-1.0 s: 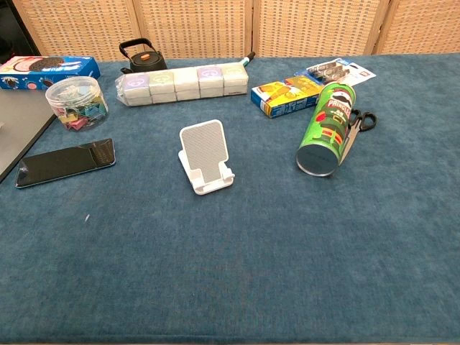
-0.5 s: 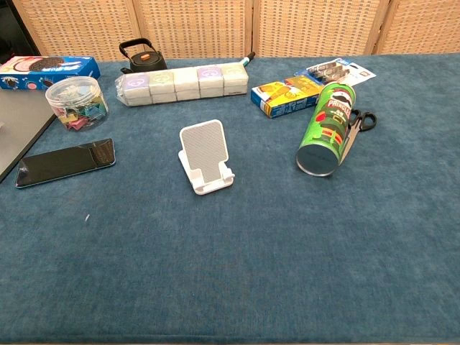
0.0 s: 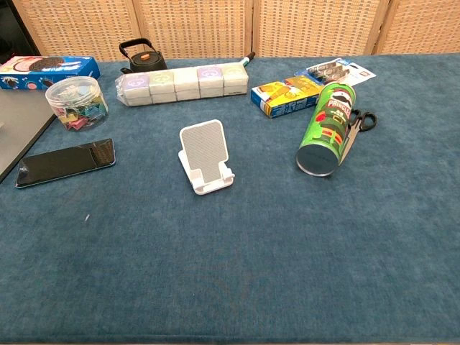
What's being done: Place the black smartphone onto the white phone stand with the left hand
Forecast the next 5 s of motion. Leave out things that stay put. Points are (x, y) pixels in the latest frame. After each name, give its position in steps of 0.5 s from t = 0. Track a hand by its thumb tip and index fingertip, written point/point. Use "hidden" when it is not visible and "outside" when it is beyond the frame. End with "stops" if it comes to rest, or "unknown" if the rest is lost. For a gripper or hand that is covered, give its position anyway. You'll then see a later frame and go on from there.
black smartphone: (66, 163) (66, 163) (66, 163) (63, 168) (75, 166) (84, 142) (113, 62) (162, 68) (182, 94) (195, 112) (200, 119)
left robot hand: outside (53, 180)/(70, 121) (66, 184)/(79, 133) (73, 184)/(85, 150) (86, 180)/(94, 148) (94, 159)/(105, 125) (113, 94)/(140, 47) (143, 95)/(185, 59) (156, 116)/(204, 83) (168, 132)/(217, 100) (172, 141)/(224, 106)

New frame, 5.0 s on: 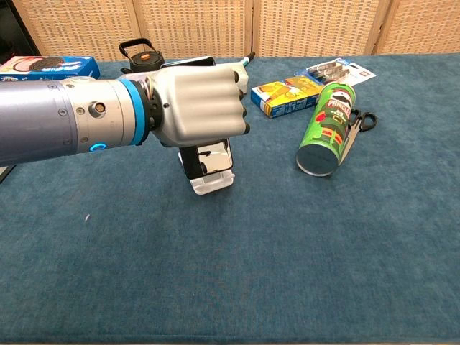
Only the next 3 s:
left robot hand: (172, 141)/(224, 106) (178, 140)/(227, 110) (180, 142)/(229, 112) (178, 142)/(231, 114) (178, 142)/(233, 112) (175, 144)/(236, 110) (172, 144)/(240, 93)

